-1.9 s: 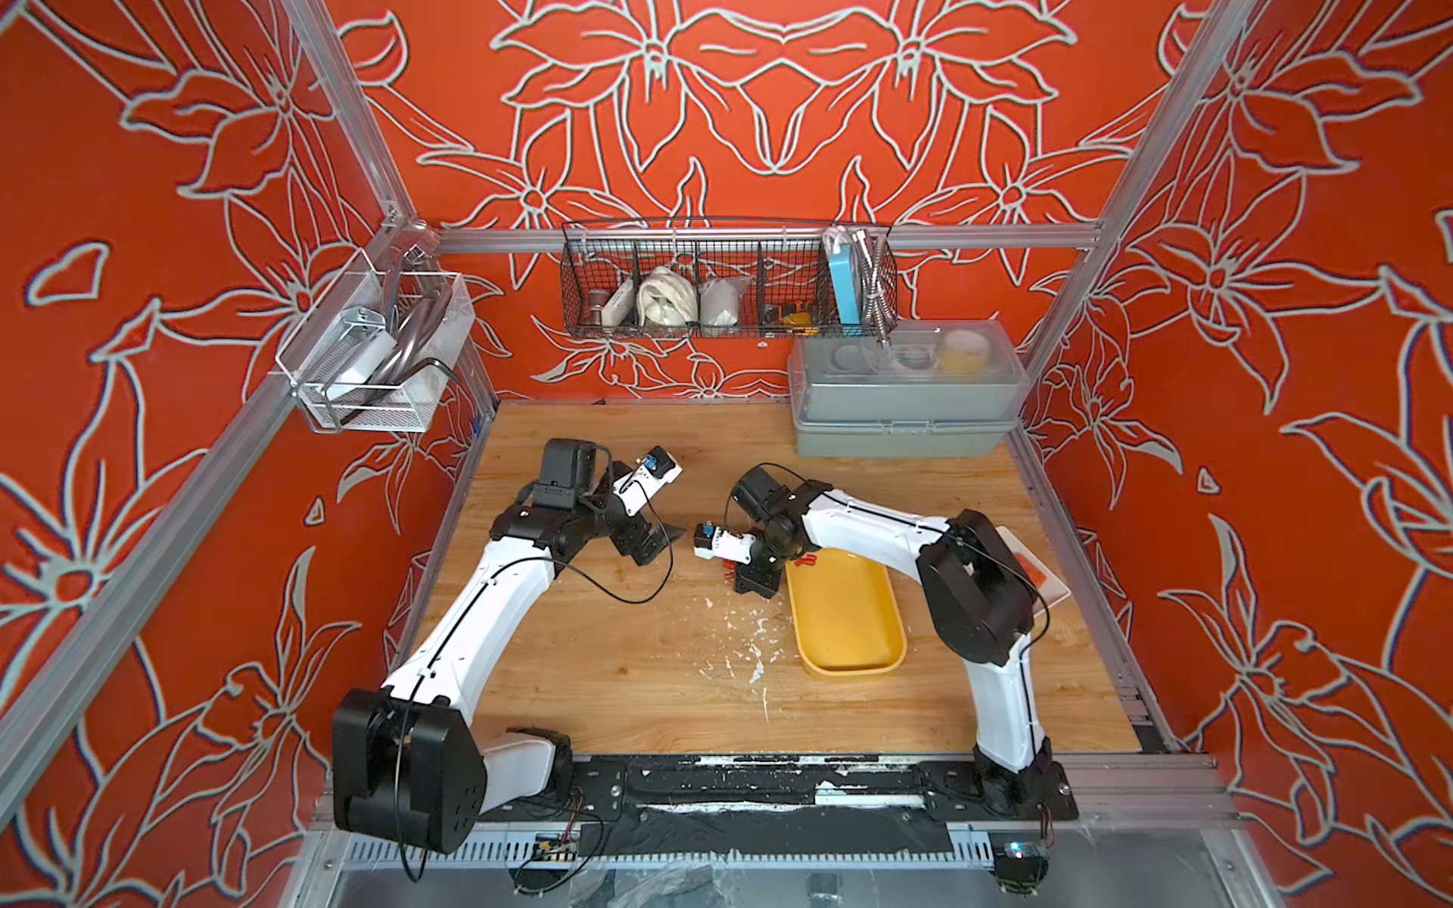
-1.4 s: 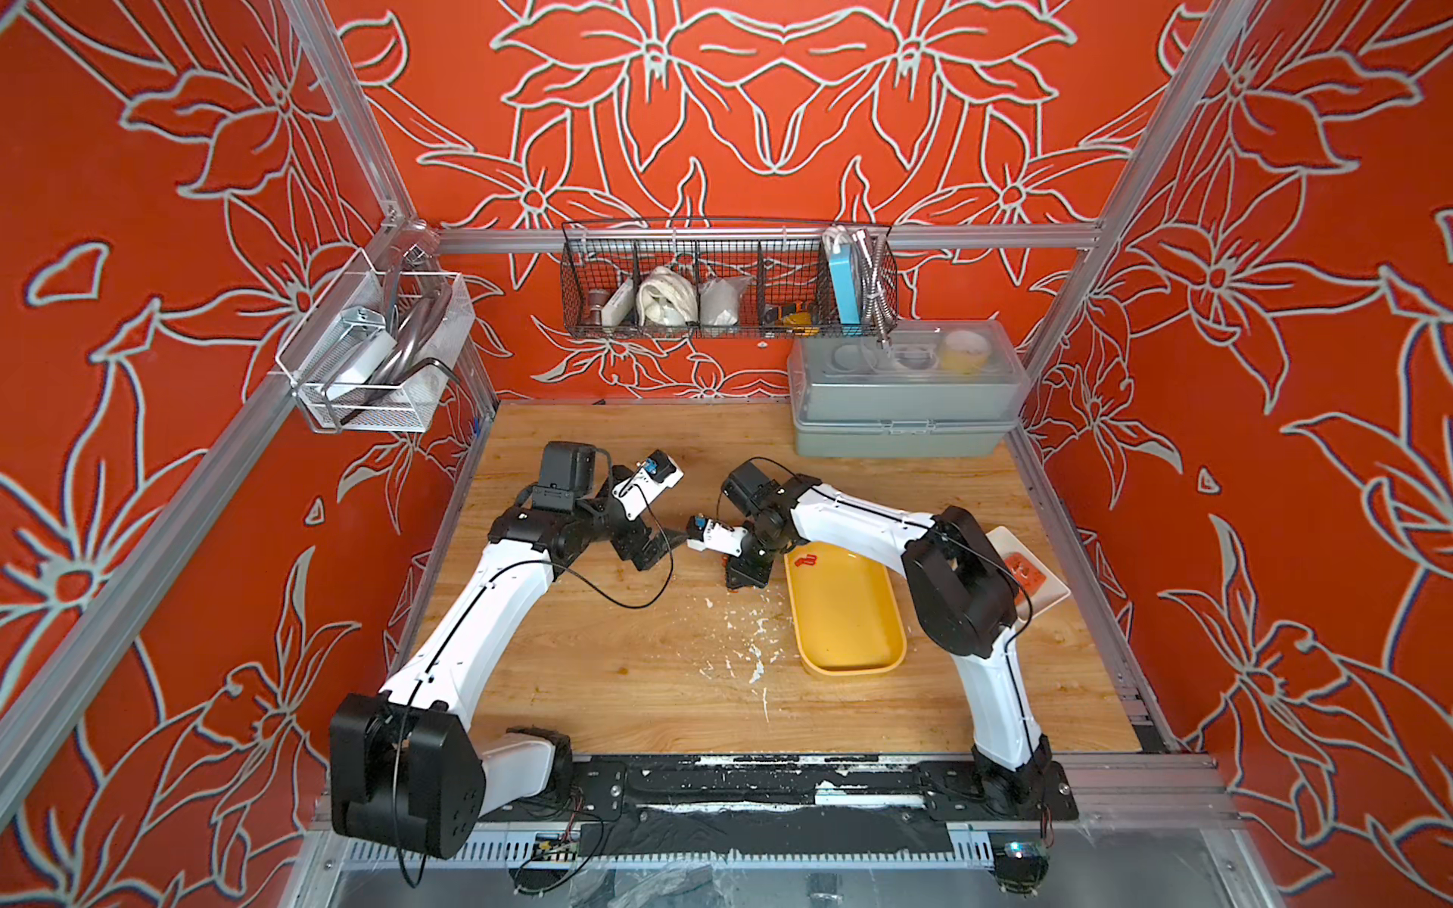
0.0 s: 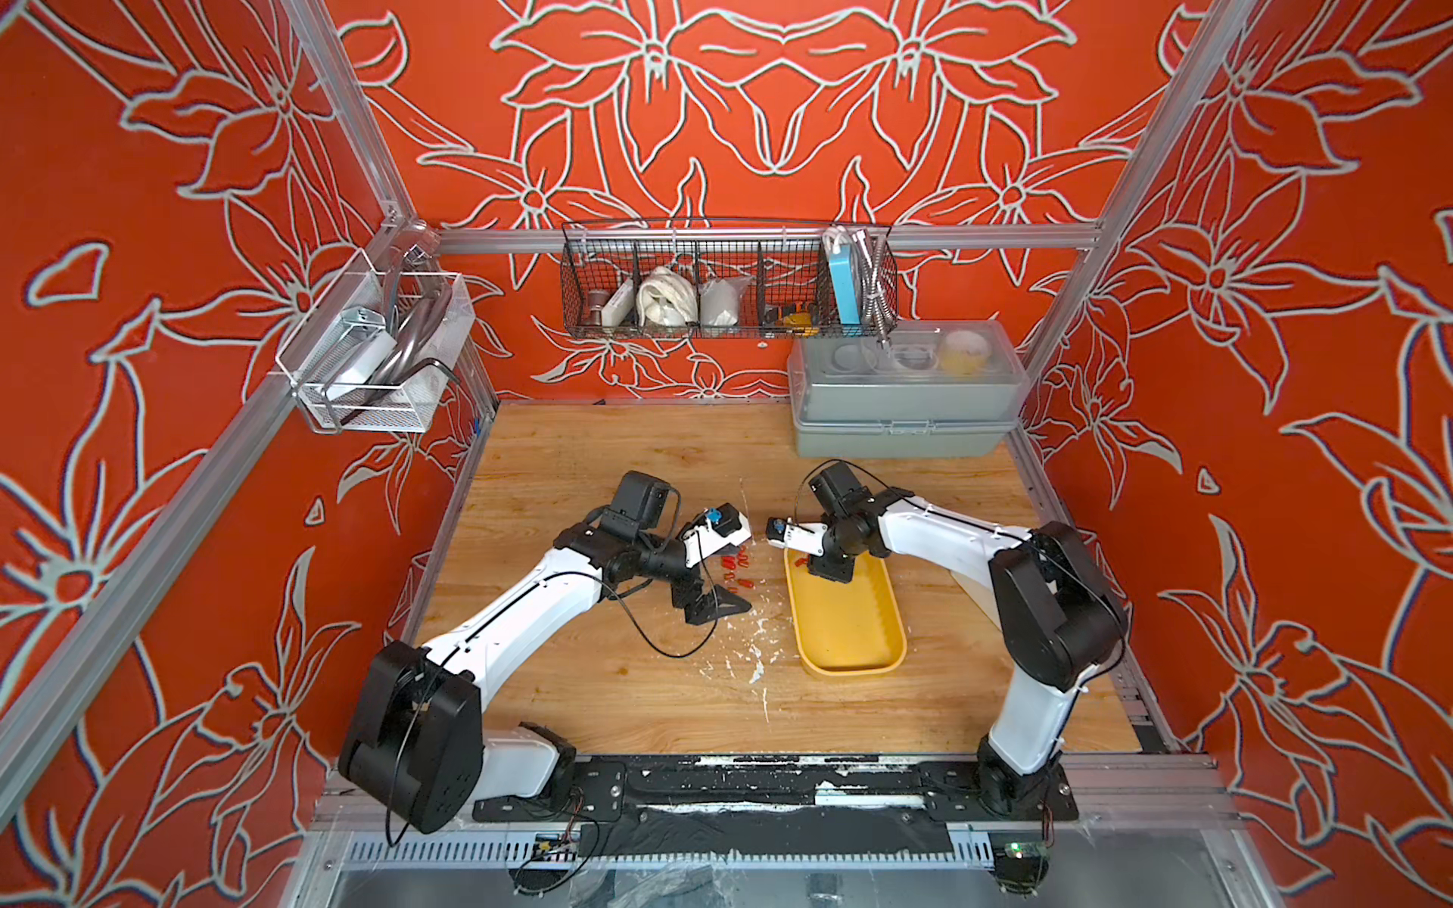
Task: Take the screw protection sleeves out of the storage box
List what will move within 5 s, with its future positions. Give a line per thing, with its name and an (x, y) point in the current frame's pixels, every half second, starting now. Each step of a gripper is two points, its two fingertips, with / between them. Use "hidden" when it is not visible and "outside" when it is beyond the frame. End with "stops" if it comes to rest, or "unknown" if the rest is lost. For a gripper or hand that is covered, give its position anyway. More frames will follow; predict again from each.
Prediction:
robot's left gripper: (738, 552)/(749, 607) (737, 552)/(748, 607) (735, 552)/(746, 607) (732, 549)/(744, 605) (688, 520)/(711, 571) (656, 497)/(690, 542) (660, 498)/(693, 544) (671, 504)/(700, 549) (714, 530)/(730, 583) (743, 568)/(749, 624) (748, 569)/(759, 622)
robot's right gripper: (812, 570)/(815, 553) (810, 565)/(812, 556) (811, 562)/(811, 560) (820, 560)/(821, 558) (792, 571)/(792, 568) (750, 604)/(751, 602) (752, 600)/(753, 591) (762, 575)/(764, 561) (828, 583)/(833, 567) (819, 576)/(824, 561) (814, 568)/(818, 556)

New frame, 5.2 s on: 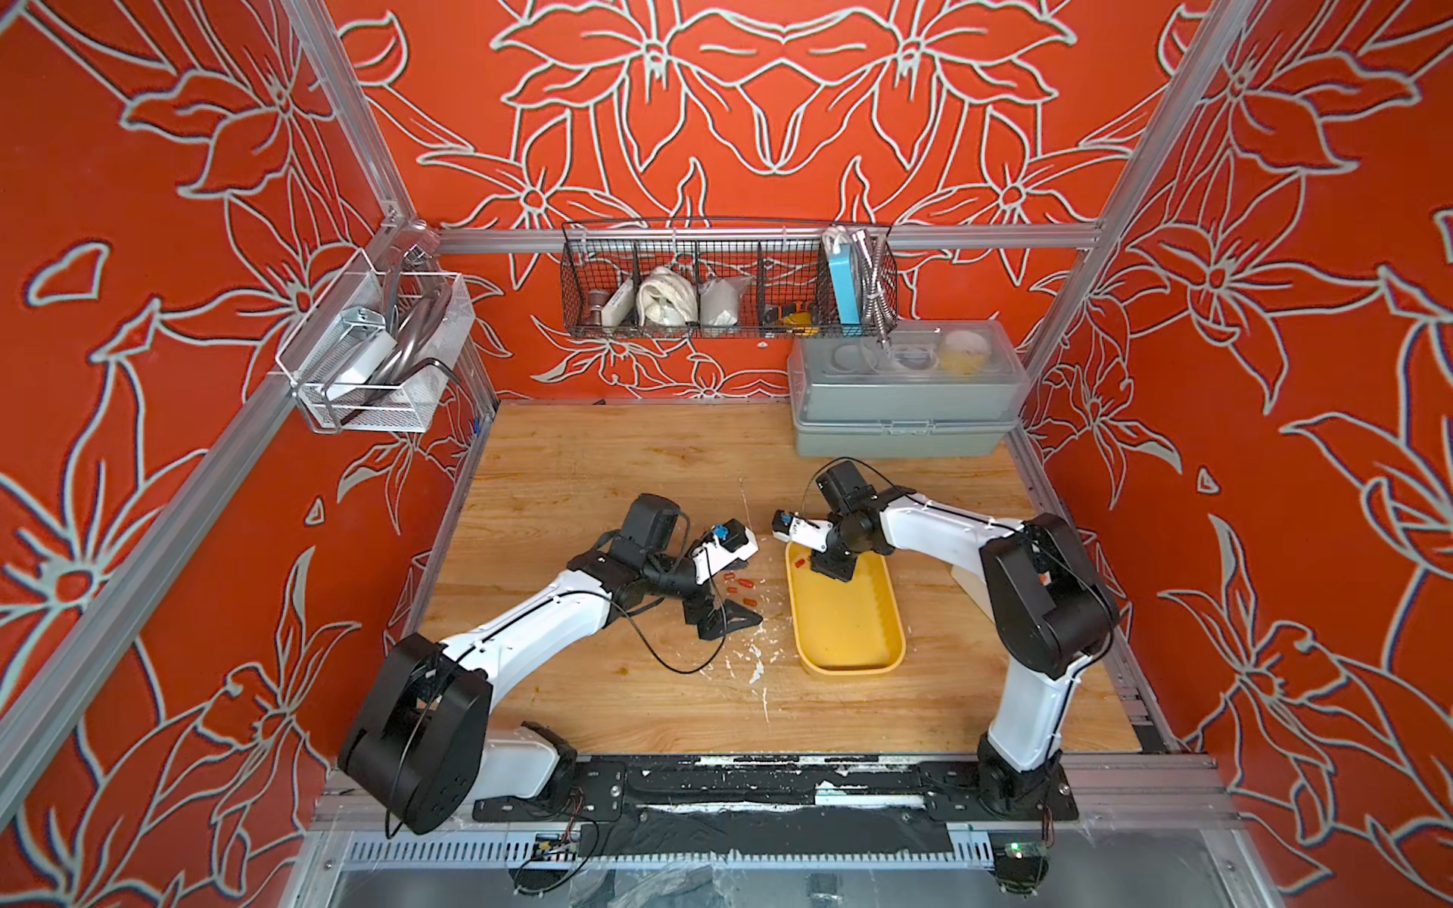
robot's left gripper: (747, 567)/(760, 620) (742, 564)/(758, 618) (733, 553)/(753, 606) (729, 551)/(750, 605) (729, 551)/(749, 605) (728, 552)/(748, 606) (728, 552)/(748, 606) (726, 550)/(746, 604) (713, 534)/(736, 586) (673, 505)/(706, 550) (659, 500)/(696, 540)
robot's right gripper: (814, 567)/(817, 557) (815, 561)/(815, 560) (818, 555)/(819, 553) (814, 572)/(816, 556) (806, 570)/(806, 554) (806, 572)/(805, 558) (810, 572)/(810, 568) (813, 572)/(813, 570) (819, 569)/(819, 567) (774, 584)/(774, 582) (732, 604)/(732, 602)

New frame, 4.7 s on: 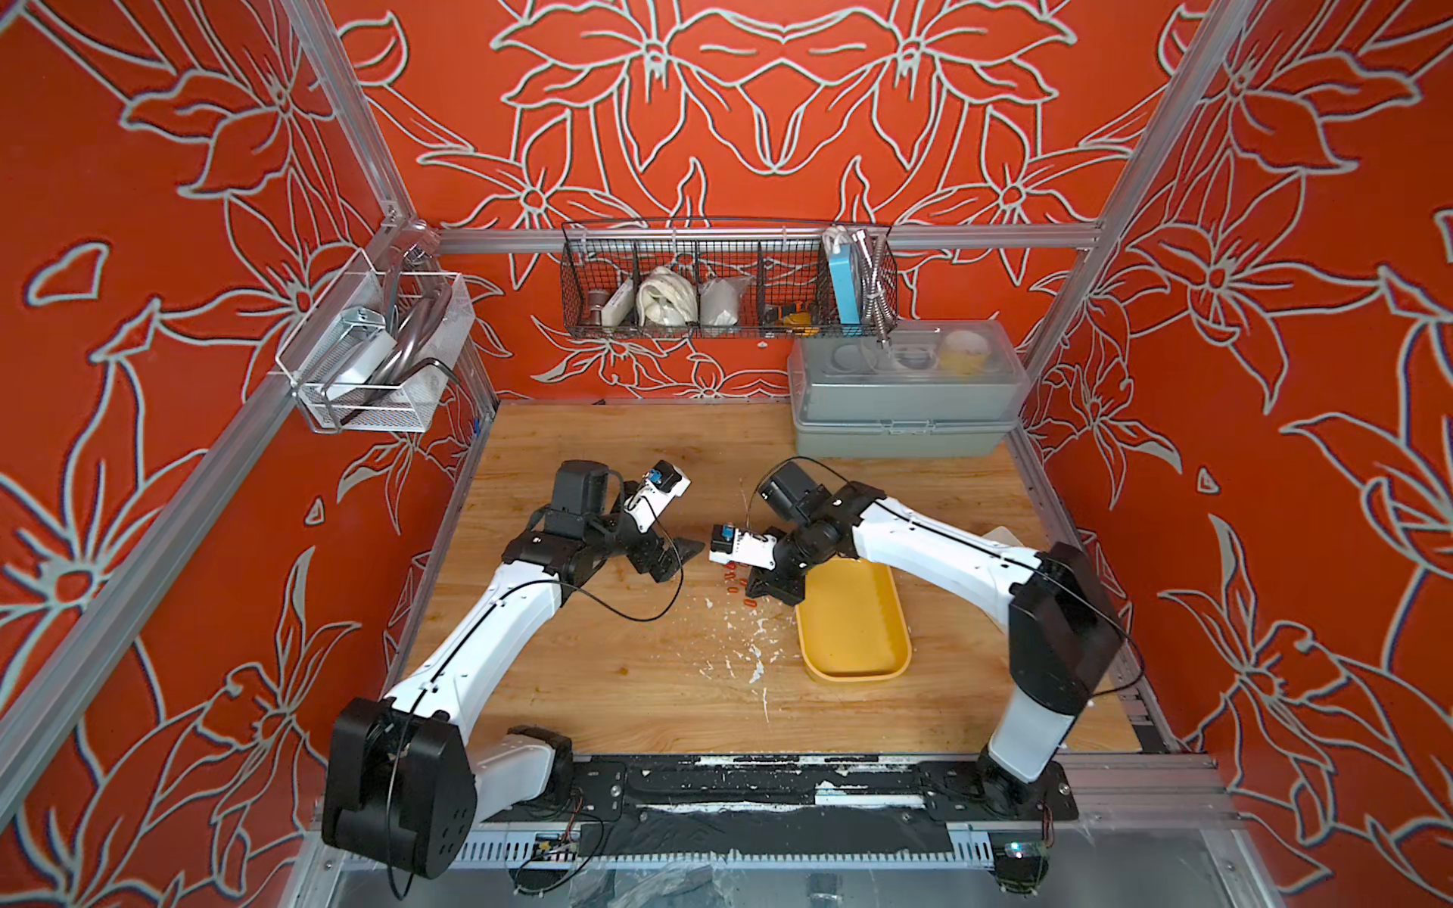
robot's left gripper: (668, 503)/(702, 545) (660, 500)/(696, 540) (658, 484)/(695, 525) (709, 513)/(730, 561) (727, 547)/(741, 600) (726, 546)/(740, 600) (725, 548)/(739, 601) (723, 547)/(737, 602) (706, 531)/(726, 583) (667, 499)/(700, 544) (643, 482)/(685, 520)
robot's right gripper: (750, 593)/(750, 591) (727, 603)/(728, 601) (733, 597)/(737, 582) (814, 568)/(818, 549) (819, 581)/(820, 559) (809, 580)/(809, 560) (804, 581)/(803, 566) (806, 577)/(806, 575) (819, 565)/(819, 563) (769, 587)/(769, 585) (726, 593)/(726, 591)

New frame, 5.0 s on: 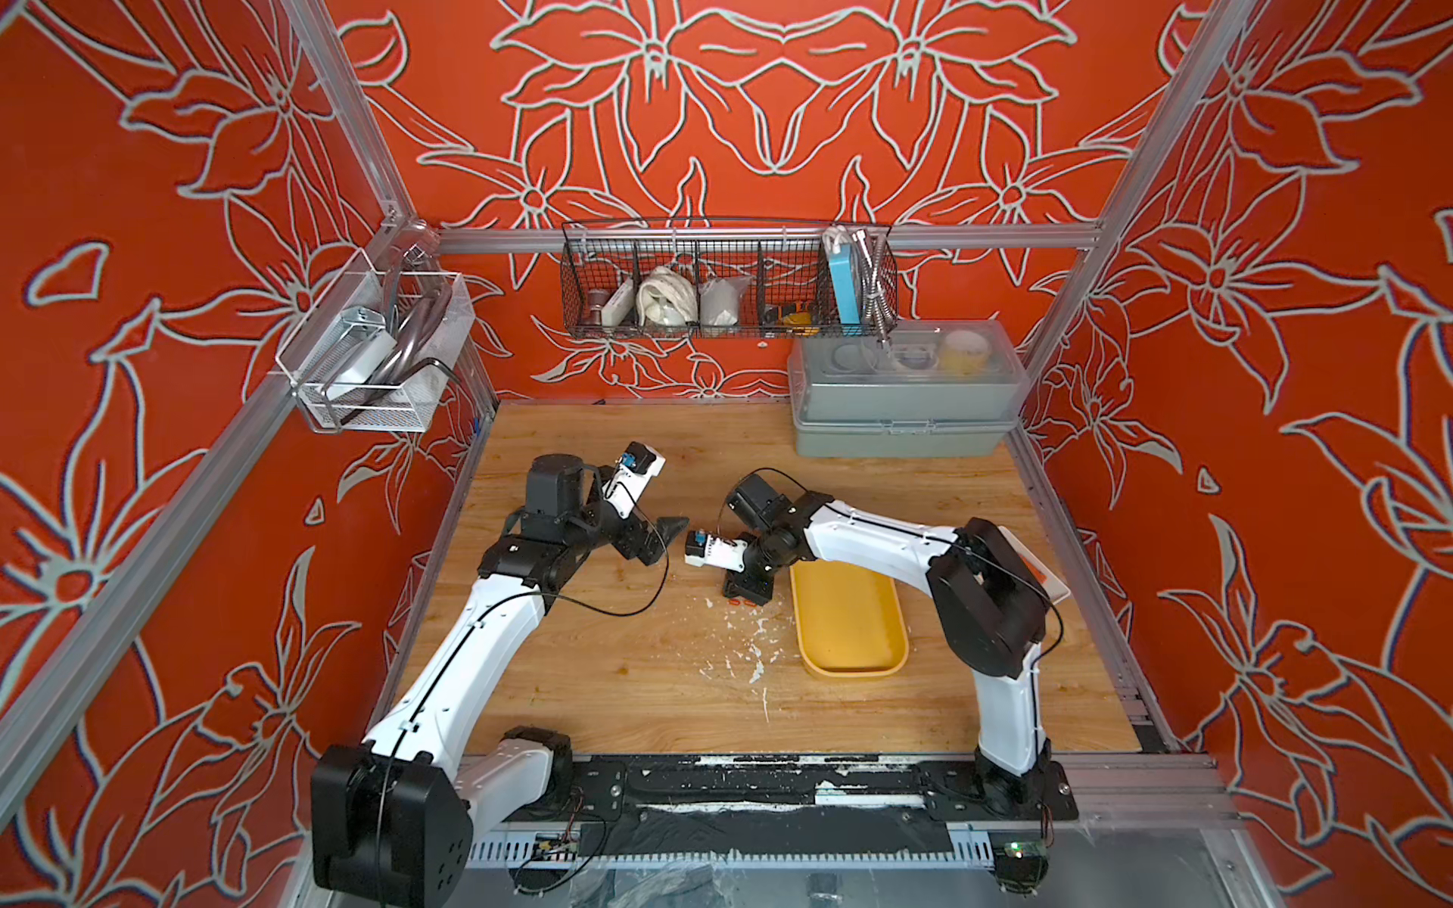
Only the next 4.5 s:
robot's left gripper: (643, 482)/(685, 520) (646, 481)/(687, 520) (652, 486)/(691, 526) (660, 492)/(697, 533) (613, 479)/(663, 511) (570, 516)/(625, 526) (581, 527)/(634, 535) (590, 548)/(640, 556) (584, 539)/(635, 545) (584, 539)/(635, 545)
robot's right gripper: (726, 593)/(727, 591) (719, 597)/(721, 590) (726, 583)/(729, 568) (823, 540)/(835, 515) (917, 526)/(970, 490) (936, 524)/(996, 511) (921, 526)/(979, 520) stops

